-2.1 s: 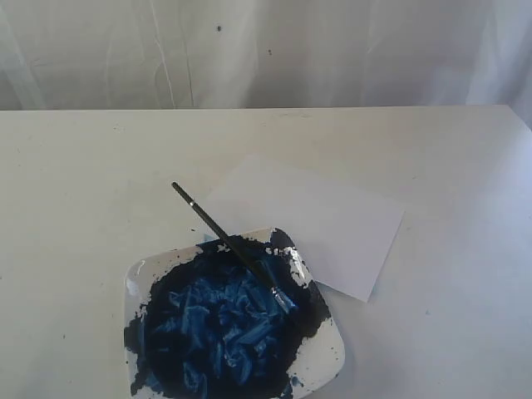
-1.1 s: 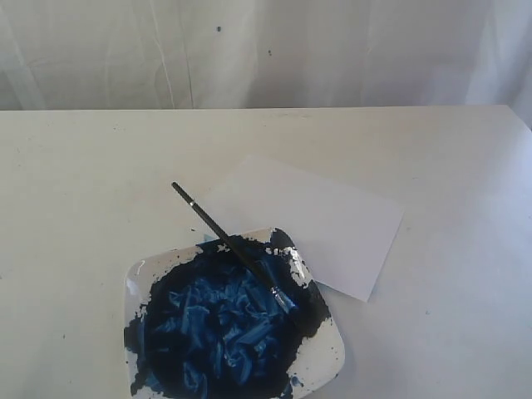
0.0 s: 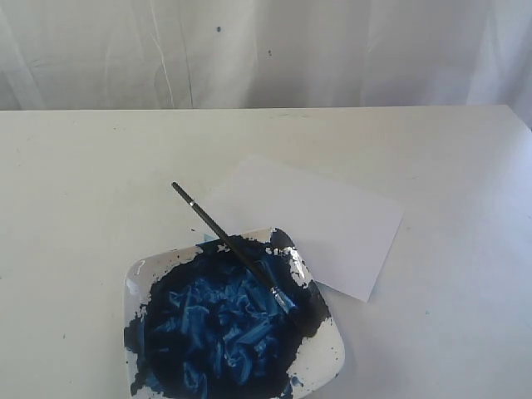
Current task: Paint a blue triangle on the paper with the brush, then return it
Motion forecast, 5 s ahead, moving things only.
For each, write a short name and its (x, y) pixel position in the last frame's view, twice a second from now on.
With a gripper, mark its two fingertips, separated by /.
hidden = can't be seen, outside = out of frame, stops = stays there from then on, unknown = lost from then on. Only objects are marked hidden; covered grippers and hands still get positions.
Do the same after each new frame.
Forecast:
robot's left gripper: outside outside (34, 138)/(37, 137) (82, 104)/(84, 104) (68, 142)/(70, 142) (136, 203)/(138, 202) (137, 205)/(139, 204) (134, 204)/(136, 203) (142, 211)/(144, 210) (139, 190)/(140, 189) (141, 200)/(143, 199)
robot's right gripper: outside outside outside outside outside outside outside outside outside outside (466, 83)/(466, 83)

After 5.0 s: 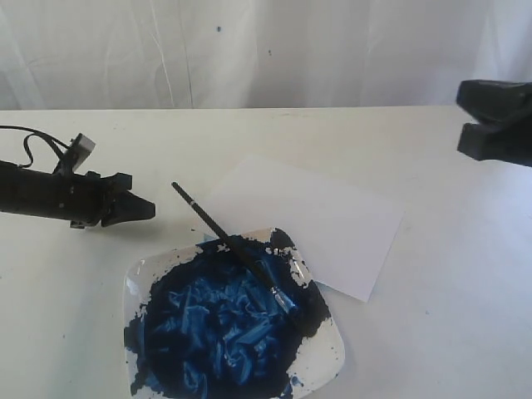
robot's right gripper: (466, 83)/(466, 83) (350, 127)/(350, 127) (268, 135)/(274, 133) (194, 155)/(235, 139) (168, 184)/(210, 175) (169, 199)/(208, 190) (171, 215)/(202, 207) (176, 213)/(200, 207) (180, 212)/(198, 207) (180, 204)/(194, 200) (175, 206)/(193, 201)

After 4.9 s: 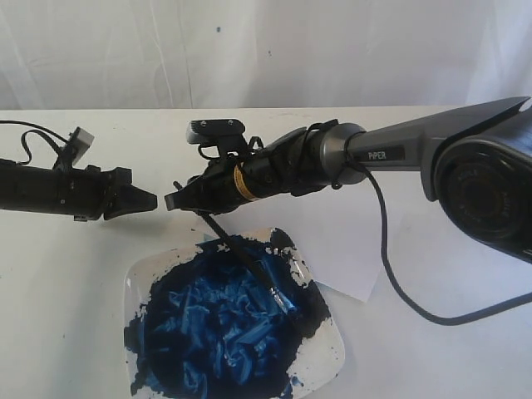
black paintbrush: (241, 255) (241, 255) (241, 255) (241, 255) (240, 255) (229, 200) (226, 196) (224, 192) (221, 188) (221, 188) (225, 183)
robot's left gripper: (144, 192)/(146, 191) (144, 192)/(146, 191) (144, 192)/(146, 191) (144, 192)/(146, 191) (144, 192)/(146, 191) (159, 184)/(160, 183) (182, 200)/(184, 199) (183, 204)/(185, 203) stops
robot's right gripper: (177, 205)/(191, 202) (174, 206)/(193, 202) (174, 208)/(191, 203) (175, 213)/(192, 209) (181, 212)/(187, 210) (165, 140)/(172, 139) (166, 127)/(173, 126) (153, 126)/(160, 126) (150, 116)/(157, 116) stops

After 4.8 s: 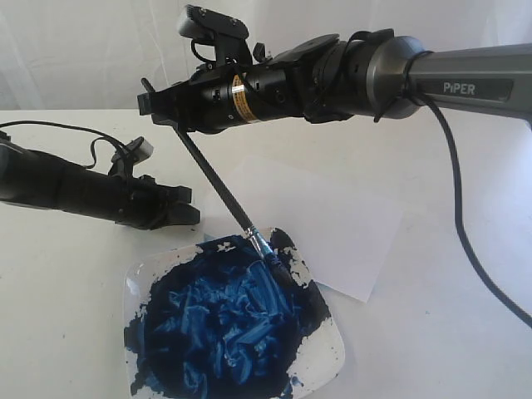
black paintbrush: (221, 188) (229, 177) (242, 164) (260, 151) (273, 132) (302, 105) (335, 87) (339, 84) (343, 82) (342, 80) (347, 86)
robot's right gripper: (150, 116)/(157, 116) (160, 110)/(168, 109) (198, 87)/(206, 86) (232, 71)/(240, 72) (230, 68)/(237, 68) outside outside outside outside outside outside

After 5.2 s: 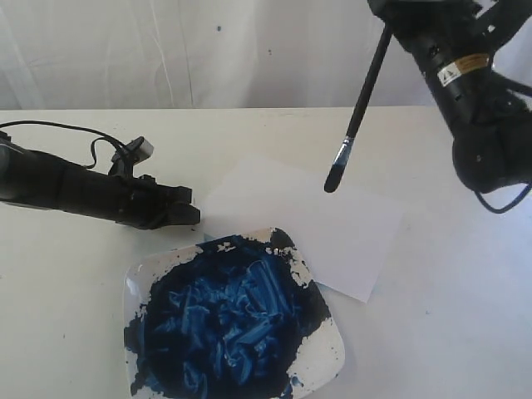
black paintbrush: (365, 96) (338, 91) (323, 88) (326, 113) (323, 128) (317, 139) (319, 140) (321, 140) (328, 138) (336, 135) (348, 132)
robot's right gripper: outside (365, 19)/(368, 23) (345, 23)/(348, 27) (359, 50)/(360, 55) (351, 67)/(352, 71) (341, 80)/(343, 85) (340, 80)/(342, 84) (339, 80)/(342, 84) (344, 77)/(346, 81) (358, 74)/(360, 78) (369, 73)/(371, 77)

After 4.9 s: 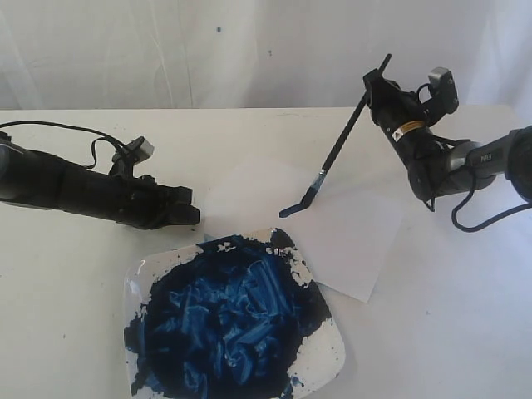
black paintbrush: (346, 133) (366, 129) (382, 126) (383, 122) (377, 114) (359, 126) (342, 139) (331, 152) (329, 157) (334, 152) (342, 145)
robot's right gripper: (367, 73)/(369, 77) (387, 71)/(390, 75) (409, 70)/(412, 74) (411, 67)/(413, 71) (404, 52)/(405, 56) (371, 62)/(372, 66) (347, 70)/(348, 74) (324, 83)/(325, 86) (319, 88)/(320, 91) (325, 81)/(327, 83) (341, 73)/(343, 76)

